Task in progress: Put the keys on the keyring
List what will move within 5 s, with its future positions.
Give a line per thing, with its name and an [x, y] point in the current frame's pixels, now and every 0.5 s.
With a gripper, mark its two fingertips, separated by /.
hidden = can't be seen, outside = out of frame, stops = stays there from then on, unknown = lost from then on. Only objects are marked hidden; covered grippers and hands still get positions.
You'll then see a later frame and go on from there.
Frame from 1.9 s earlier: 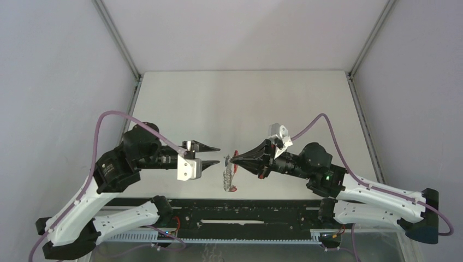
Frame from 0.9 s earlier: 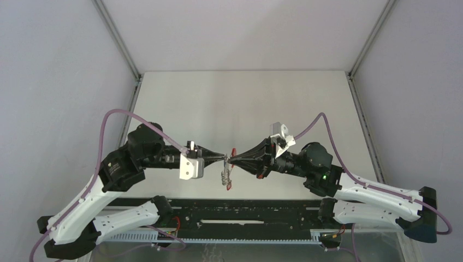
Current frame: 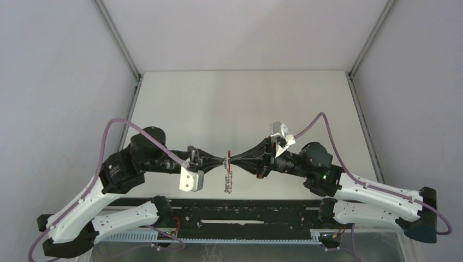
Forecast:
key with red tag: [229, 190] [234, 187] [237, 196] [232, 190] [230, 190] [236, 190] [230, 183] [227, 187] [230, 184] [227, 187] [227, 189]
robot's left gripper: [224, 161]/[224, 162] [223, 157]/[223, 166] [227, 162]/[226, 169] [227, 167]/[227, 167] [224, 162]/[224, 162] [225, 161]/[225, 161] [225, 160]/[225, 160] [226, 160]/[226, 160] [227, 151]/[226, 166] [224, 147]/[224, 160] [226, 154]/[225, 166]
robot's right gripper: [229, 158]/[229, 158] [229, 159]/[229, 159] [229, 162]/[229, 162] [229, 165]/[229, 163] [235, 153]/[237, 139] [231, 162]/[231, 152] [227, 162]/[227, 156] [227, 159]/[227, 159] [230, 155]/[230, 155] [233, 157]/[233, 157] [228, 158]/[228, 158]

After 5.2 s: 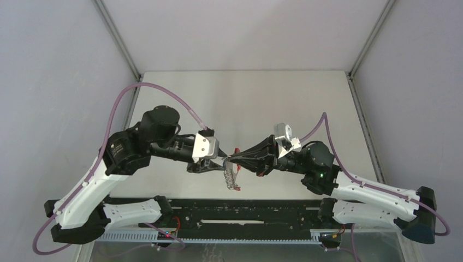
metal keyring with red handle: [231, 169] [228, 173] [227, 171] [226, 169] [227, 168] [228, 169] [228, 169] [230, 170] [229, 165] [232, 159] [235, 156]
key with red tag: [237, 188] [228, 193] [222, 191] [221, 189] [226, 187] [232, 183] [231, 183] [230, 187] [223, 187] [236, 180] [246, 174]
key with blue tag: [225, 165] [224, 167] [221, 167] [219, 166] [220, 166] [221, 165] [221, 164] [225, 163] [228, 156] [227, 153] [227, 152]
robot's left gripper: [226, 158]/[225, 168] [226, 164]/[226, 164] [223, 164]/[223, 164] [223, 161]/[223, 161] [223, 161]/[223, 161] [223, 161]/[223, 161] [223, 161]/[223, 161] [224, 155]/[223, 164] [218, 147]/[218, 158] [226, 143]/[226, 154] [226, 149]/[226, 150]
robot's right gripper: [228, 158]/[228, 158] [226, 161]/[226, 161] [231, 155]/[232, 141] [229, 158]/[230, 149] [224, 162]/[224, 155] [224, 160]/[224, 158] [224, 160]/[224, 158] [226, 158]/[226, 158] [230, 152]/[230, 152] [227, 144]/[227, 144] [226, 145]/[226, 145]

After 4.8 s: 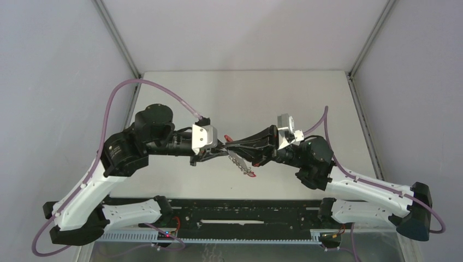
metal keyring with red handle: [236, 156] [234, 156] [231, 158] [231, 151] [230, 147] [229, 142] [227, 122] [235, 127] stops
key with red tag: [250, 174] [237, 174] [219, 182] [236, 175] [235, 168] [233, 161] hidden [213, 118] hidden [213, 130] [213, 130]
key with blue tag: [226, 151] [230, 153] [229, 146] [229, 141] hidden hidden hidden hidden [263, 130] stops
robot's left gripper: [228, 149]/[228, 152] [226, 150]/[226, 150] [219, 130]/[225, 157] [225, 147]/[231, 167] [231, 142]/[234, 147] [234, 142]/[234, 142] [221, 122]/[221, 122] [231, 126]/[231, 130] [236, 133]/[236, 152] [185, 106]/[200, 119] [168, 130]/[187, 133]
robot's right gripper: [225, 145]/[225, 145] [229, 146]/[229, 146] [231, 141]/[231, 141] [230, 136]/[230, 136] [229, 131]/[229, 131] [232, 130]/[234, 128] [251, 122]/[268, 118] [262, 125]/[279, 124] [267, 124]/[284, 124] [289, 122]/[309, 125] [325, 131]/[344, 141]

